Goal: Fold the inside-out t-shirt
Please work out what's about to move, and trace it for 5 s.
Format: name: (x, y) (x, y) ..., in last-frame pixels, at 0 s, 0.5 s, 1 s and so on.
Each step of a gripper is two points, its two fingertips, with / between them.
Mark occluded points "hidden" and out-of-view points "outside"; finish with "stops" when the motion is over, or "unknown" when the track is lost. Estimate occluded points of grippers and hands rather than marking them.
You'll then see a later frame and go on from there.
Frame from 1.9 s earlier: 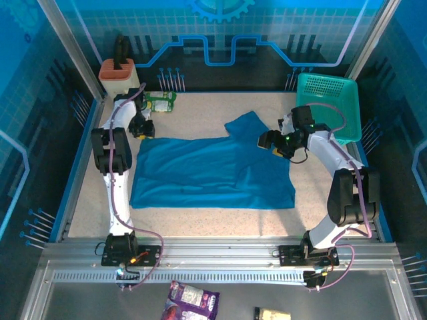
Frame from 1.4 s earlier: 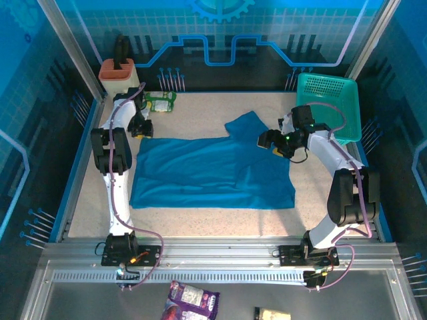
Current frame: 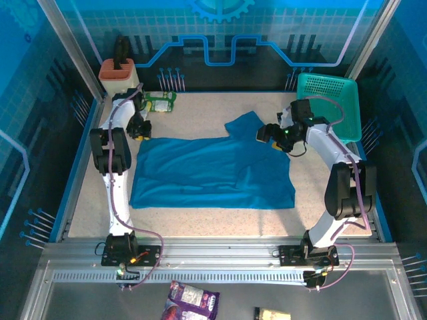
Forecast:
blue t-shirt: (218, 171) (218, 171) (217, 171) (217, 170) (217, 170) (216, 169) (215, 168) (212, 168) (211, 171) (209, 175) (210, 177)
robot's left gripper: (142, 140)/(147, 139) (143, 141)/(143, 141) (141, 135)/(142, 135) (144, 138)/(145, 138) (146, 139)/(146, 139) (145, 138)/(145, 138) (143, 130)/(143, 130) (139, 142)/(139, 142) (135, 145)/(136, 145) (127, 151)/(127, 150) (133, 169)/(133, 169)
robot's right gripper: (258, 139)/(271, 146) (258, 139)/(272, 146) (259, 126)/(270, 128) (258, 117)/(263, 117) (255, 120)/(260, 119) (257, 119)/(257, 119) (262, 103)/(262, 103) (267, 124)/(268, 124) (274, 143)/(275, 143) (279, 153)/(279, 153) (280, 175)/(280, 175)

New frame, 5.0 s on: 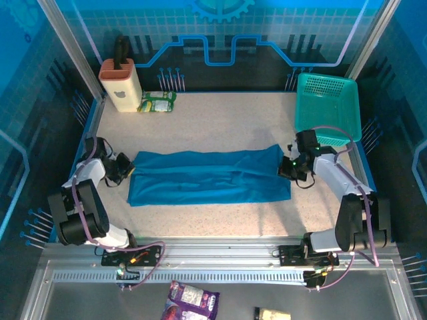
robot's left gripper: (133, 169)/(133, 169) (127, 172)/(130, 168) (162, 160)/(165, 158) (169, 175)/(171, 173) (172, 168)/(174, 166) (177, 168)/(179, 166) (177, 167)/(180, 166) (192, 159)/(195, 158) (230, 178)/(236, 177) (234, 187)/(240, 186) (236, 186)/(239, 185)
robot's right gripper: (280, 174)/(280, 174) (278, 175)/(287, 178) (232, 161)/(240, 161) (225, 172)/(230, 173) (236, 155)/(243, 155) (245, 158)/(248, 158) (245, 171)/(246, 171) (236, 185)/(244, 184) (268, 185)/(276, 188) (269, 193)/(276, 196) (271, 192)/(272, 192)

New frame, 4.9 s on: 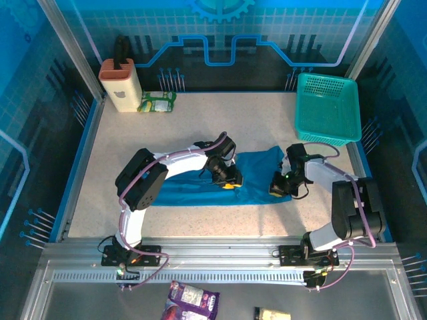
robot's left gripper: (234, 187)/(240, 186) (238, 184)/(238, 184) (234, 188)/(234, 188) (230, 186)/(233, 186) (185, 170)/(188, 168) (162, 171)/(162, 171) (159, 169)/(160, 168) (144, 176)/(147, 173) (133, 181)/(138, 177) (135, 178)/(135, 178) (129, 171)/(129, 171)
robot's right gripper: (271, 193)/(271, 193) (275, 189)/(275, 189) (274, 191)/(274, 191) (273, 186)/(279, 189) (277, 163)/(281, 164) (275, 164)/(281, 166) (278, 162)/(284, 165) (268, 167)/(274, 169) (264, 174)/(271, 176) stops

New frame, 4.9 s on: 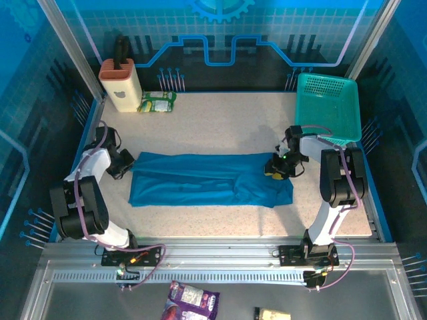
robot's left gripper: (128, 168)/(129, 168) (129, 179)/(133, 176) (137, 158)/(142, 155) (138, 154)/(145, 151) (143, 156)/(143, 156) (135, 155)/(135, 155) (134, 157)/(134, 157) (131, 145)/(136, 143) (150, 153)/(156, 151) (154, 157)/(159, 155) (154, 157)/(160, 155)
robot's right gripper: (266, 175)/(273, 178) (267, 173)/(273, 176) (267, 168)/(273, 171) (266, 174)/(273, 177) (266, 175)/(273, 177) (267, 175)/(273, 178) (268, 174)/(274, 177) (275, 165)/(283, 167) (271, 173)/(287, 175) (273, 177)/(285, 178) (271, 178)/(280, 178)

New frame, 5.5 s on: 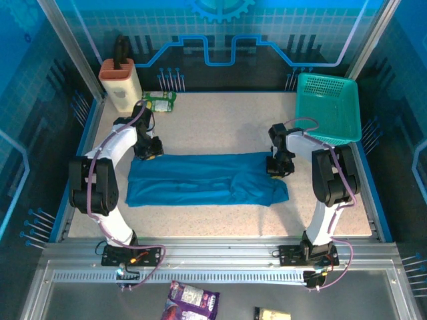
blue t-shirt: (207, 179) (230, 176) (220, 175) (211, 175) (198, 174) (195, 175) (195, 175) (195, 175) (195, 175) (215, 185) (226, 191)
robot's left gripper: (154, 157)/(160, 155) (153, 155)/(159, 153) (155, 180)/(155, 180) (160, 185)/(160, 185) (160, 185)/(160, 185) (160, 185)/(160, 185) (155, 177)/(158, 175) (166, 182)/(173, 178) (175, 187)/(180, 185) (180, 164)/(181, 163) (196, 144)/(198, 143)
robot's right gripper: (275, 177)/(275, 177) (297, 168)/(298, 169) (298, 160)/(299, 160) (231, 151)/(231, 151) (185, 165)/(185, 165) (178, 159)/(179, 159) (170, 161)/(179, 162) (201, 156)/(209, 157) (206, 167)/(210, 168) (234, 180)/(239, 181) (235, 181)/(242, 183)

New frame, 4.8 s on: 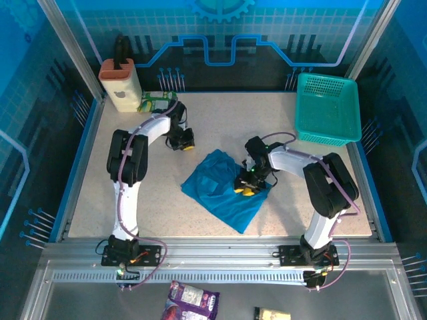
blue t-shirt: (226, 191) (226, 191) (229, 190) (223, 181) (223, 181) (223, 181) (223, 181) (222, 177) stops
robot's left gripper: (191, 148)/(192, 148) (198, 157)/(204, 156) (198, 192)/(201, 191) (201, 152)/(205, 151) (207, 150)/(215, 152) (205, 159)/(214, 163) (196, 149)/(200, 149) (188, 147)/(196, 147) (202, 144)/(209, 149) (201, 145)/(207, 151) (195, 135)/(200, 140)
robot's right gripper: (236, 191)/(243, 194) (227, 156)/(235, 158) (234, 159)/(235, 159) (254, 167)/(258, 168) (249, 166)/(257, 169) (252, 172)/(254, 172) (250, 158)/(251, 158) (246, 149)/(252, 152) (251, 156)/(258, 159) (226, 181)/(232, 182) (227, 200)/(232, 200)

